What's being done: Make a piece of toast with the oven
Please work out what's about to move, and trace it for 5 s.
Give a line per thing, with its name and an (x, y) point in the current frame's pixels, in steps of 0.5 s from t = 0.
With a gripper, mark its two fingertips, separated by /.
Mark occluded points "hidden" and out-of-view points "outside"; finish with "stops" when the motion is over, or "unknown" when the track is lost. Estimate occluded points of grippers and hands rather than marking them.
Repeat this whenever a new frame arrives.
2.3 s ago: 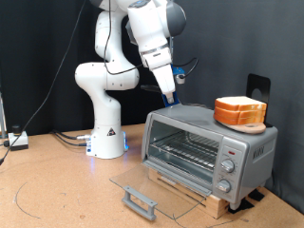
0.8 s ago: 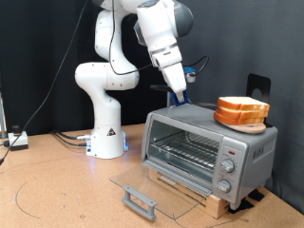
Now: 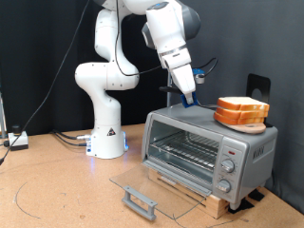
slice of white bread: (243, 104) (243, 104) (245, 101) (245, 95) (238, 92) (217, 94) (190, 95) (178, 95) (165, 96) (155, 103) (147, 122)
black spatula with blue grip block: (190, 98) (198, 100) (205, 99) (204, 95) (198, 94) (174, 95) (146, 95) (134, 95) (123, 95) (113, 102) (105, 118)
gripper: (190, 102)/(187, 99) (199, 103)/(196, 100) (205, 102)/(202, 100) (206, 98)/(204, 96) (198, 97)/(196, 94) (175, 98)/(174, 96) (147, 98)/(148, 95) (132, 98)/(133, 95) (117, 99)/(119, 96) (115, 104)/(116, 101) (103, 128)/(104, 124)

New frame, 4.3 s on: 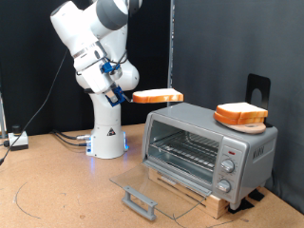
slice of white bread: (158, 96) (150, 115) (142, 133) (150, 143) (164, 149) (183, 145) (184, 148) (182, 149) (189, 147) (197, 145) (197, 144)
black spatula with blue grip block: (115, 95) (108, 112) (101, 128) (110, 137) (126, 143) (149, 140) (150, 141) (133, 142) (141, 141) (150, 139) (146, 136)
gripper: (116, 100)/(118, 97) (107, 118)/(108, 114) (101, 133)/(102, 128) (102, 146)/(103, 141) (126, 148)/(124, 143) (149, 144)/(146, 140) (149, 146)/(145, 142) (134, 147)/(130, 143) (134, 147)/(130, 143) (151, 144)/(146, 140) (147, 142)/(143, 138)

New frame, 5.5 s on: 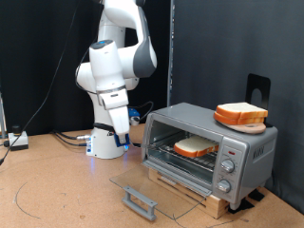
black spatula with blue grip block: (123, 137) (132, 121) (142, 105) (155, 94) (173, 90) (179, 92) (180, 97) (182, 100) (187, 101) (186, 105) (186, 105)
gripper: (123, 141)/(121, 138) (129, 131)/(127, 128) (144, 106)/(141, 104) (153, 97)/(149, 95) (175, 92)/(169, 90) (182, 94)/(176, 91) (182, 99)/(177, 96) (184, 102)/(178, 99) (188, 104)/(182, 101) (192, 105)/(180, 99) (195, 90)/(182, 87)

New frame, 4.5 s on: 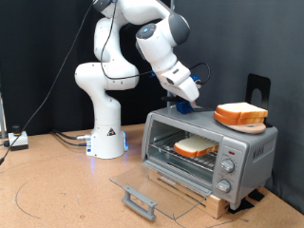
gripper: (192, 105)/(180, 99) (195, 90)/(182, 87) (189, 87)/(178, 85) (166, 89)/(155, 86) (149, 90)/(140, 87) (141, 91)/(146, 81) (131, 96)/(144, 81) (115, 111)/(133, 95) (113, 115)/(128, 95) (107, 125)/(124, 105) (96, 141)/(114, 120)

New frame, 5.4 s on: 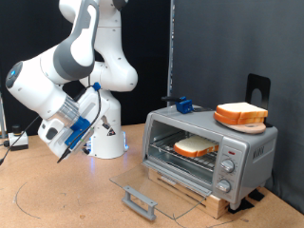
glass oven door with grey handle: (158, 190) (158, 190) (158, 190) (158, 190) (158, 190) (158, 189) (158, 185) (161, 177) (165, 168) (171, 159) (177, 153)
gripper: (88, 151)/(107, 130) (88, 169)/(106, 148) (93, 169)/(107, 146) (89, 183)/(103, 160) (91, 193)/(104, 171) (111, 188)/(121, 166) (118, 171)/(124, 148) (123, 160)/(128, 136) (130, 149)/(134, 125) (136, 135)/(139, 112) (149, 125)/(151, 102)

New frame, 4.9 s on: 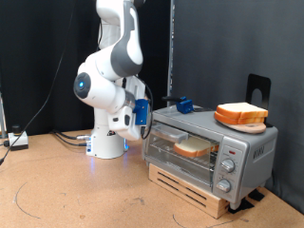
gripper: (146, 127)/(149, 104) (158, 117)/(160, 95) (145, 118)/(152, 97) (131, 126)/(142, 105) (127, 123)/(135, 100) (125, 128)/(133, 104) (129, 134)/(135, 108) (135, 141)/(142, 114) (146, 159)/(156, 131) (159, 151)/(164, 123) (168, 167)/(176, 138)

